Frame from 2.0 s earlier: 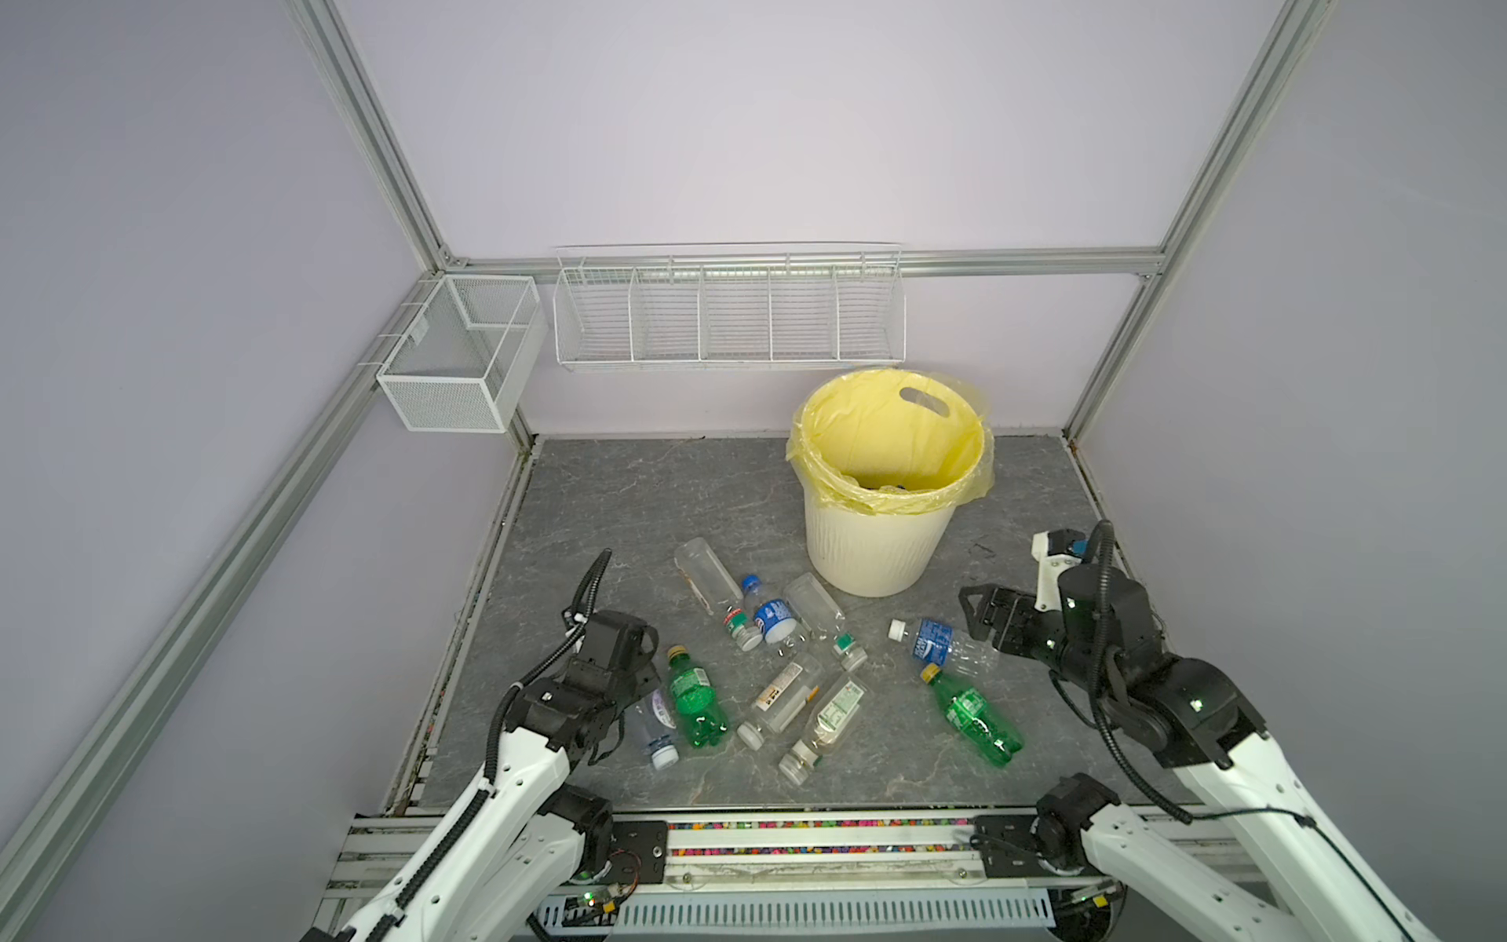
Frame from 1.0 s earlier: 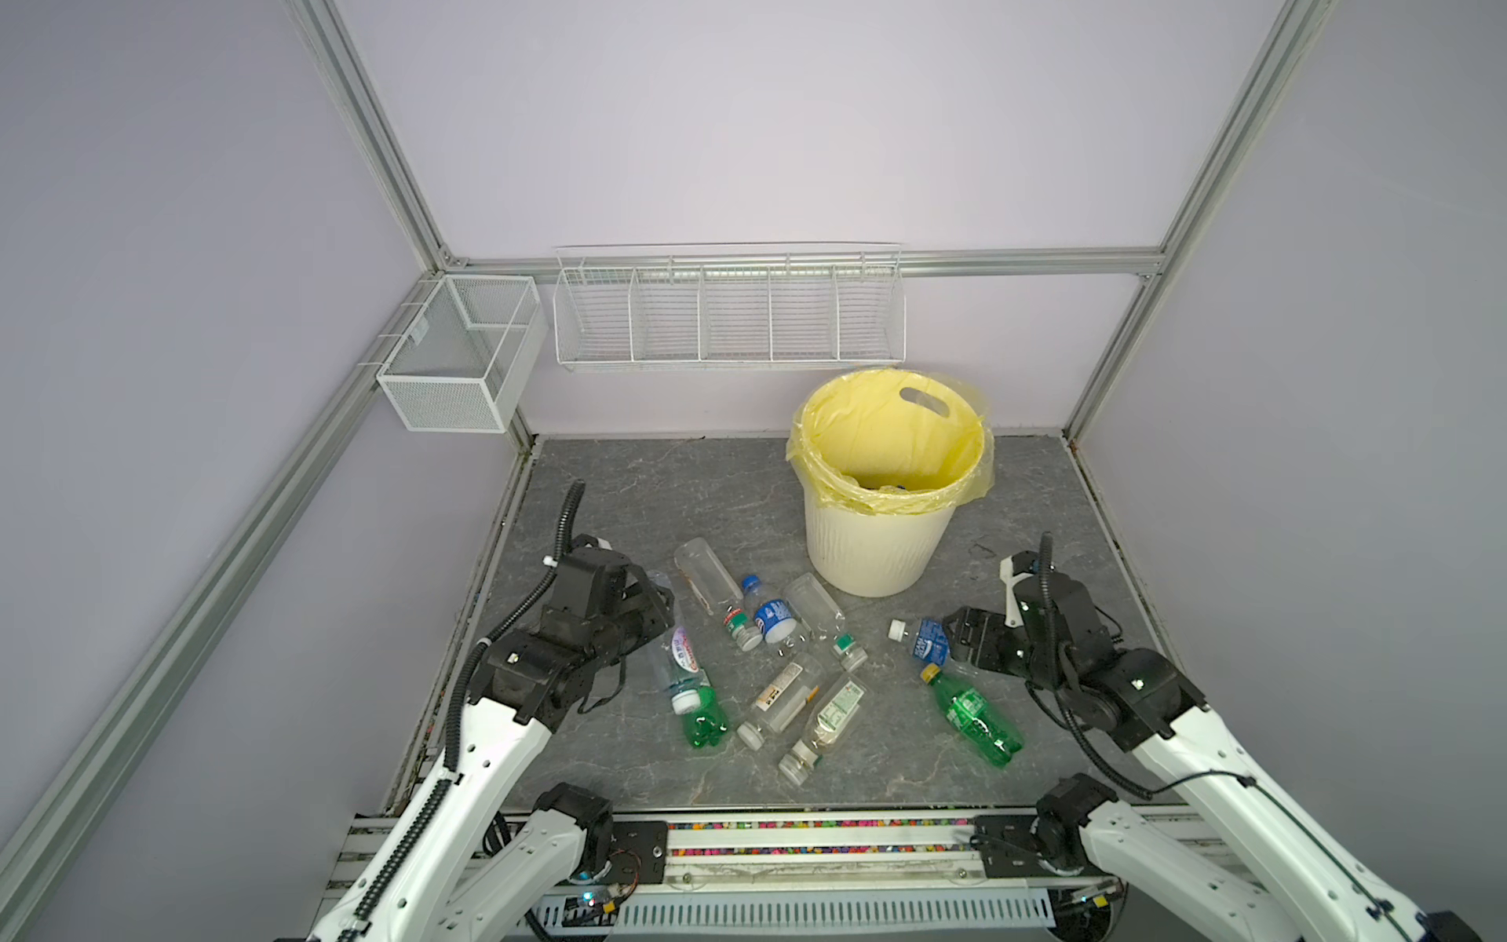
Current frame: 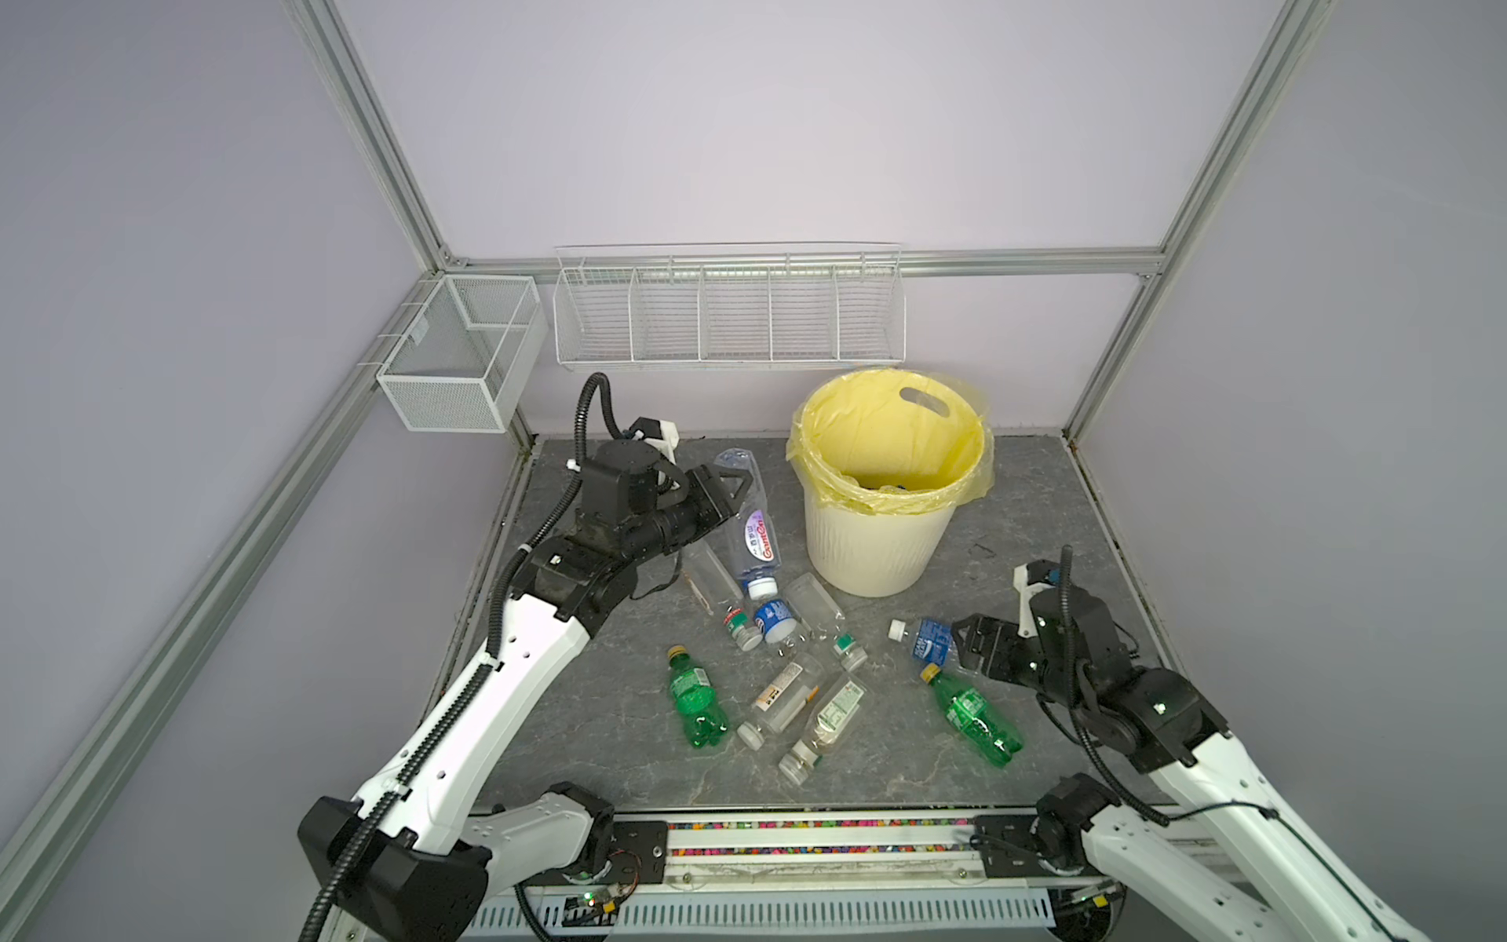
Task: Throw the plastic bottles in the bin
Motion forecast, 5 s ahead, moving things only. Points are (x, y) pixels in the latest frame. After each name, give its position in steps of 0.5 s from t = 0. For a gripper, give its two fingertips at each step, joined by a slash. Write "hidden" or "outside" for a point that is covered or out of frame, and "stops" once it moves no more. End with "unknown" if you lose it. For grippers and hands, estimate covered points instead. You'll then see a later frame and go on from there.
clear bottle with purple label: (749, 523) (735, 568) (825, 436) (883, 464) (892, 478) stops
left gripper: (728, 490)/(753, 480) (713, 535)/(742, 523) (806, 387)/(830, 382) (836, 333)/(870, 349) (775, 358)/(817, 372) (722, 439)/(755, 452) (695, 512)/(719, 527) (694, 556)/(714, 576) (686, 584)/(704, 610) (683, 600)/(699, 628) (683, 603)/(699, 631)
right gripper: (951, 624)/(961, 662) (958, 629)/(965, 666) (978, 637)/(985, 674) (984, 638)/(989, 678) (985, 639)/(989, 679) (986, 641)/(989, 680) (983, 643)/(984, 679) (955, 649)/(953, 685) (915, 665)/(912, 700) (873, 666)/(867, 699) (838, 662)/(838, 697)

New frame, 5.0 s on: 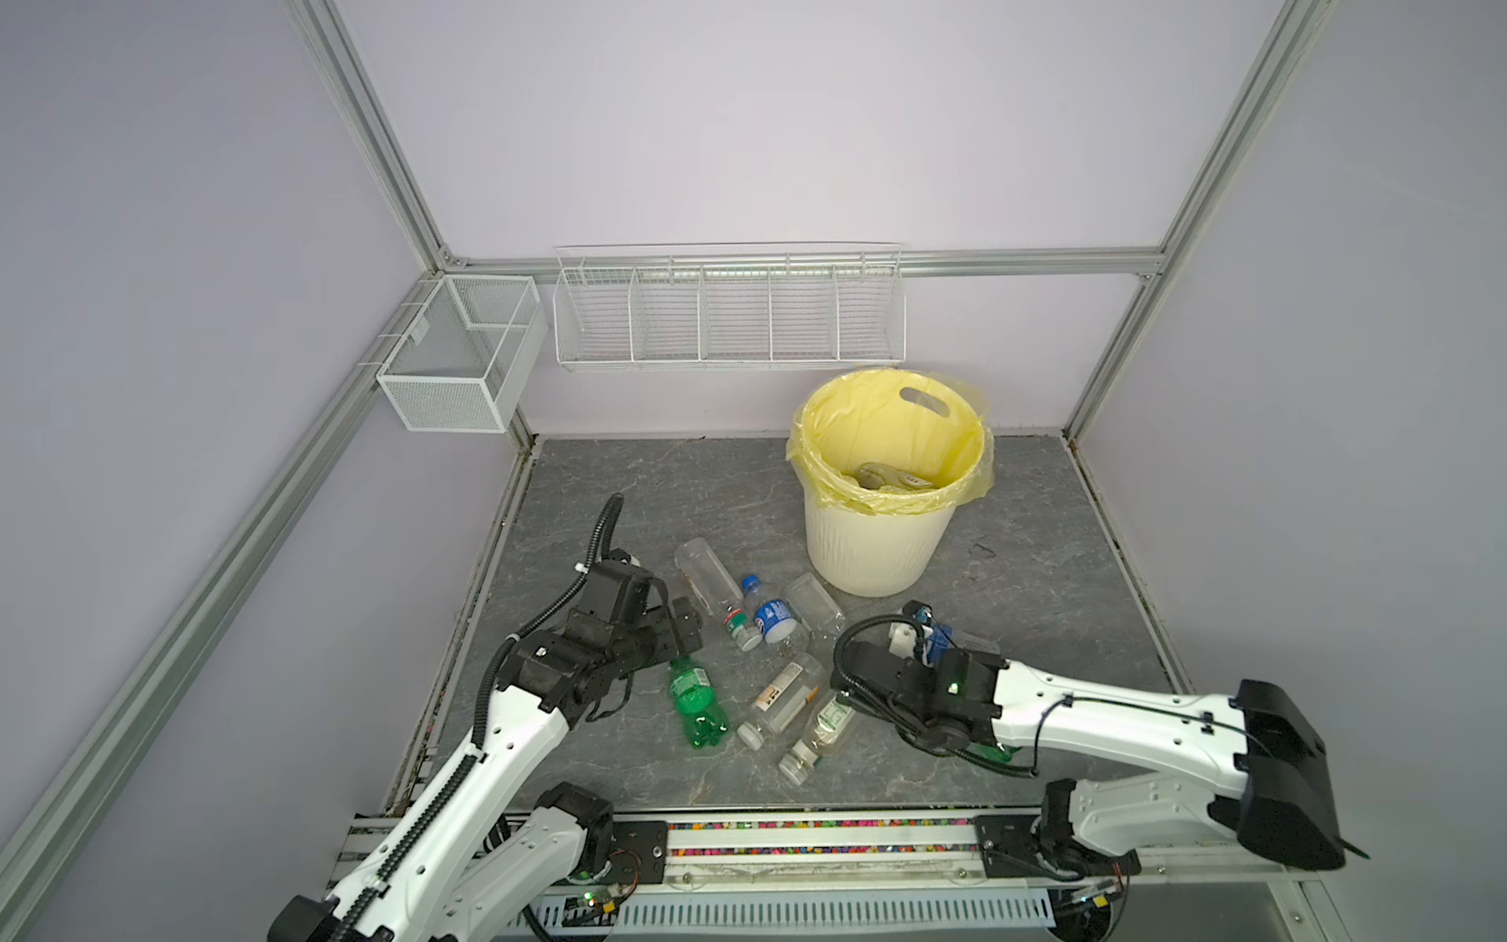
clear bottle with white-green label: (824, 728) (824, 728) (824, 728) (826, 732) (834, 738) (846, 738) (866, 727) (885, 695) (921, 652) (942, 601) (961, 563)
right gripper: (838, 662)/(838, 697) (810, 666)/(822, 704) (808, 690)/(838, 714) (815, 704)/(852, 718) (820, 709)/(858, 722) (831, 710)/(868, 720) (848, 697)/(885, 707) (871, 666)/(907, 676) (909, 617)/(937, 634) (928, 561)/(958, 582) (944, 528)/(980, 546)

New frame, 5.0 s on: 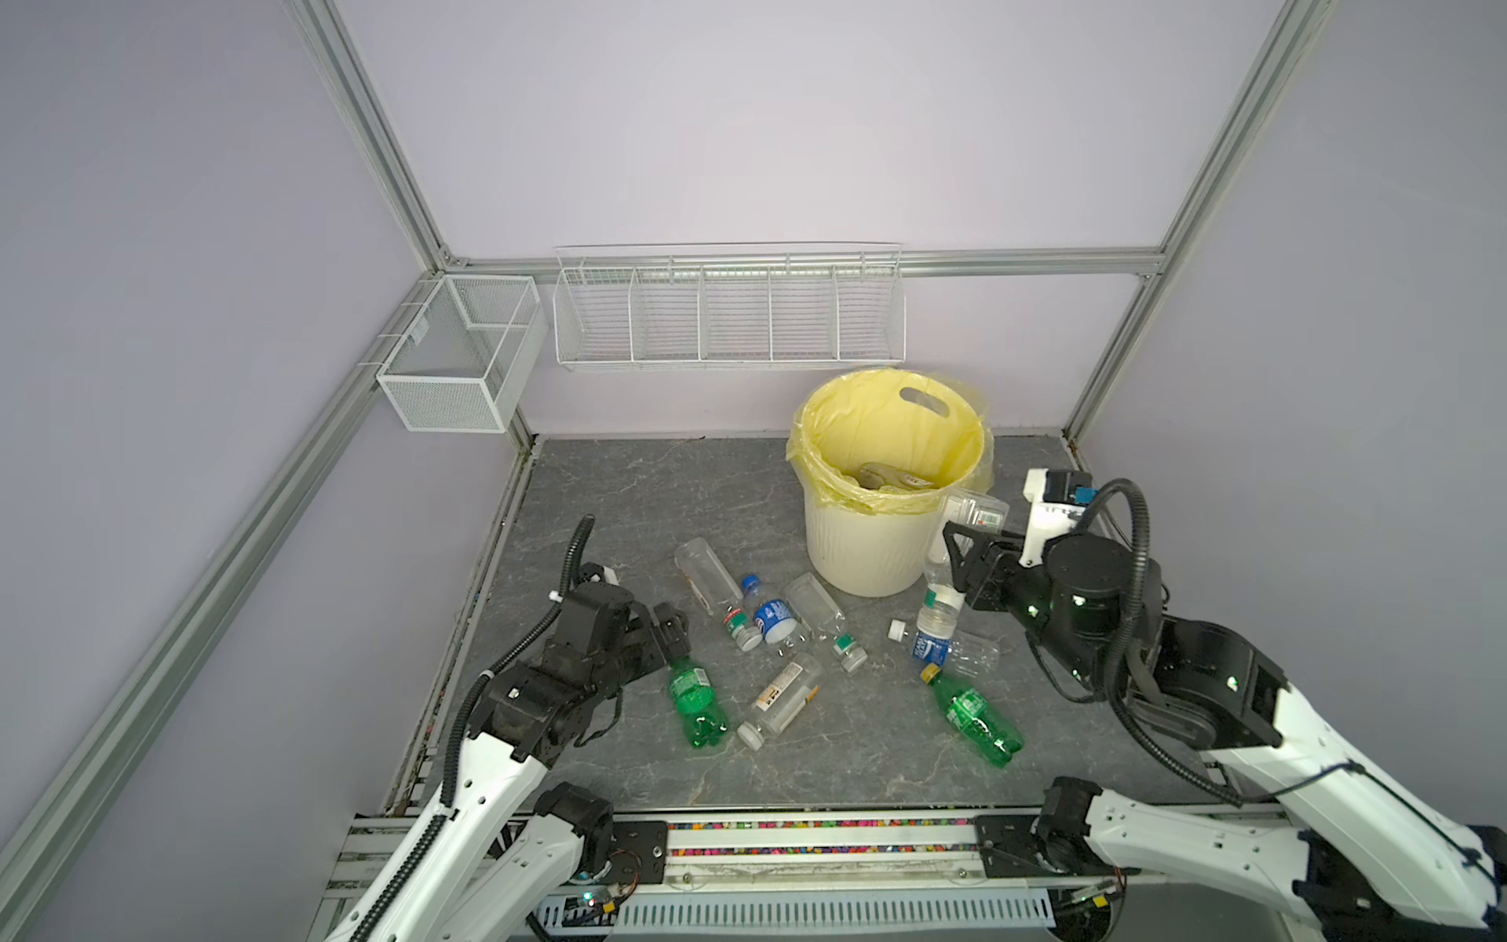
clear bottle with white-green label: (961, 563) (1027, 603) (971, 531) (894, 410) (878, 449) (871, 464) stops
left gripper: (666, 605)/(690, 636) (666, 605)/(690, 636) (666, 604)/(690, 634) (661, 608)/(685, 636) (660, 608)/(683, 638) (662, 616)/(685, 646) (666, 630)/(690, 659) (673, 641)/(696, 669) (681, 642)/(704, 671) stops
right gripper: (944, 528)/(980, 546) (1022, 572)/(1055, 584) (965, 488)/(985, 511) (904, 347)/(895, 393) (928, 434)/(934, 486) (944, 502)/(956, 553) (954, 558)/(968, 603) (965, 593)/(977, 638) (965, 603)/(977, 646) (968, 610)/(979, 653) (968, 617)/(977, 659)

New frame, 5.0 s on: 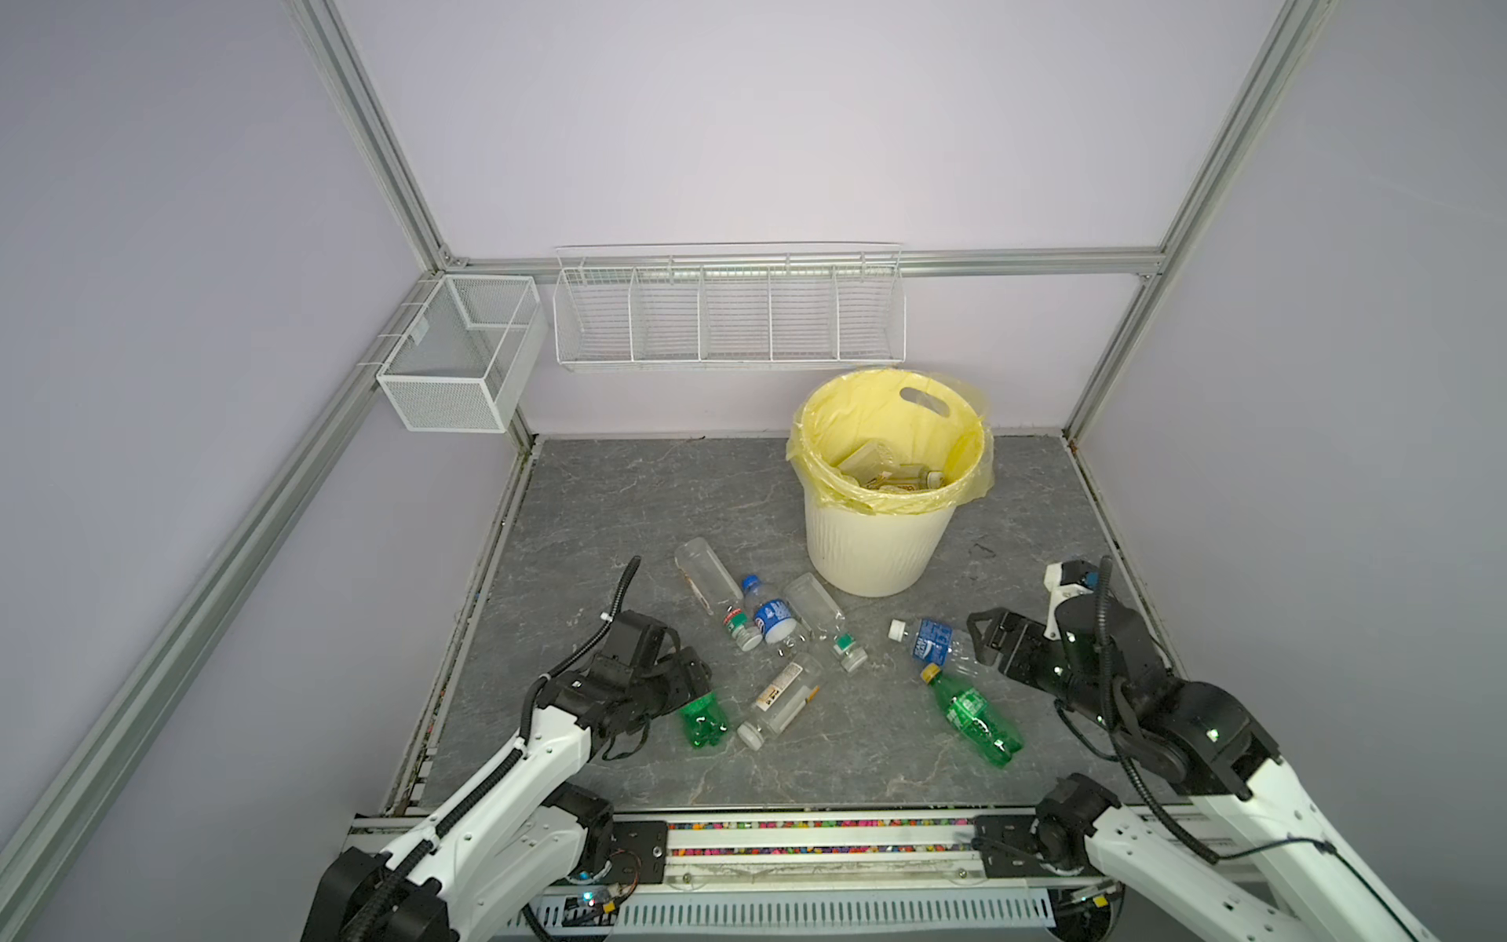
green bottle with yellow cap: (695, 699) (695, 699) (692, 699) (690, 701) (690, 689) (697, 631) (722, 550) (755, 490) (770, 460) (770, 443) (798, 441)
left gripper: (687, 650)/(711, 681) (685, 655)/(711, 683) (676, 664)/(709, 683) (669, 683)/(706, 683) (670, 675)/(705, 673) (678, 617)/(711, 614) (703, 535)/(736, 530) (737, 472)/(769, 470) (753, 442)/(785, 442) (752, 425)/(787, 425) (773, 392)/(812, 397)
right gripper: (968, 617)/(977, 659) (970, 617)/(982, 662) (977, 622)/(989, 666) (983, 627)/(995, 672) (990, 632)/(999, 676) stops

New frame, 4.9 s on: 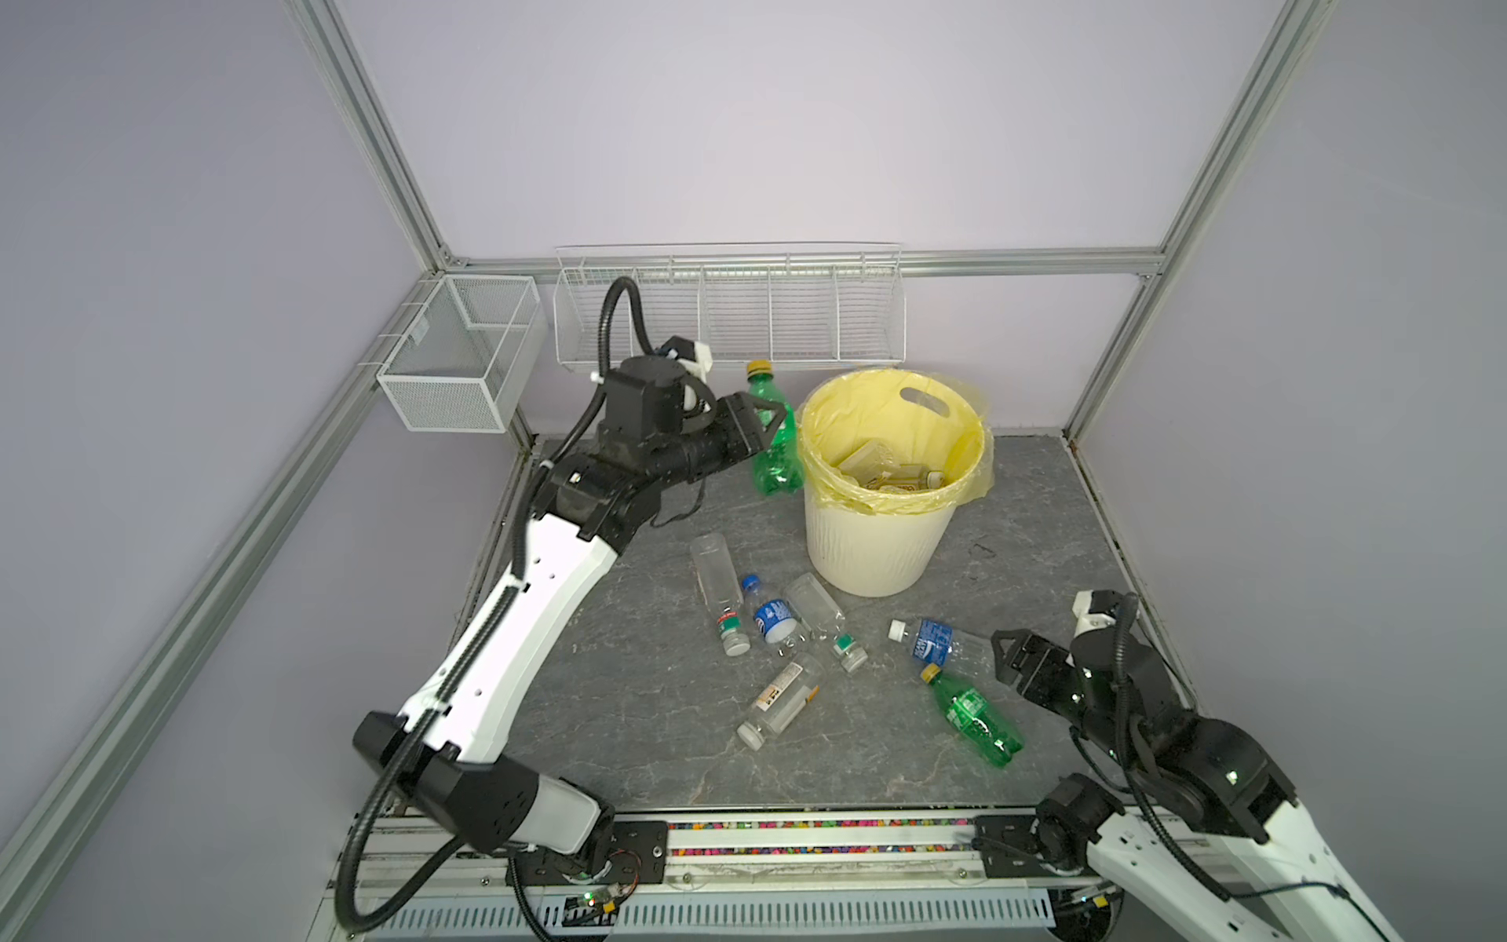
green bottle with yellow cap: (770, 429) (883, 478) hidden hidden hidden hidden hidden hidden hidden hidden hidden
green bottle with yellow cap: (972, 716) (972, 716) (972, 716) (972, 716) (972, 716) (972, 716) (971, 717) (963, 723) (949, 735) (942, 741) (942, 747)
left gripper: (751, 412)/(789, 412) (830, 338)/(872, 361) (779, 387)/(826, 408) (740, 466)/(772, 487) (734, 521)/(761, 544) (728, 553)/(751, 578) (723, 575)/(744, 601) stops
right gripper: (991, 636)/(998, 678) (1002, 643)/(1009, 688) (1007, 646)/(1012, 690) (999, 649)/(1004, 693) (981, 658)/(984, 694) (968, 666)/(969, 703) (955, 675)/(955, 714) (939, 685)/(937, 725) (921, 688)/(911, 725) (924, 700)/(912, 739) (928, 713)/(912, 754)

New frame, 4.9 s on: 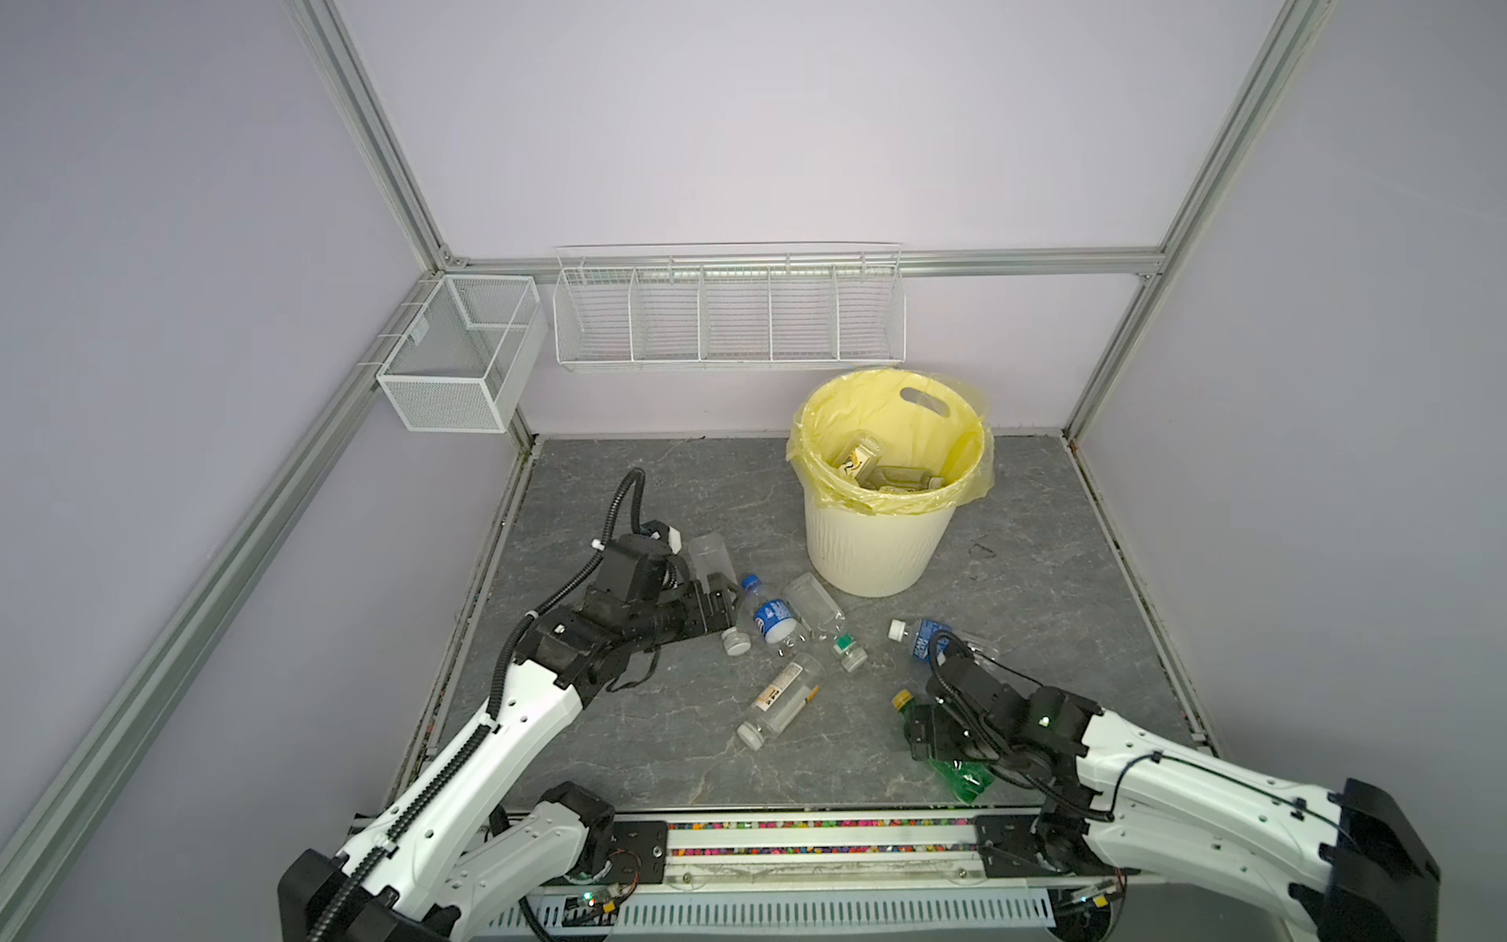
green bottle with yellow cap: (944, 747) (933, 748) (912, 734) (888, 692) (902, 655) (939, 608) (961, 560) (989, 532) (1017, 556) (933, 492) (867, 440)
right gripper: (928, 711)/(914, 756) (931, 722)/(905, 749) (921, 715)/(887, 731) (901, 678)/(863, 686) (915, 642)/(871, 636) (947, 594)/(907, 581) (970, 544)/(930, 532) (998, 516)/(958, 499) (1031, 539)/(989, 523) (935, 444)/(916, 467) (857, 367)/(857, 422)

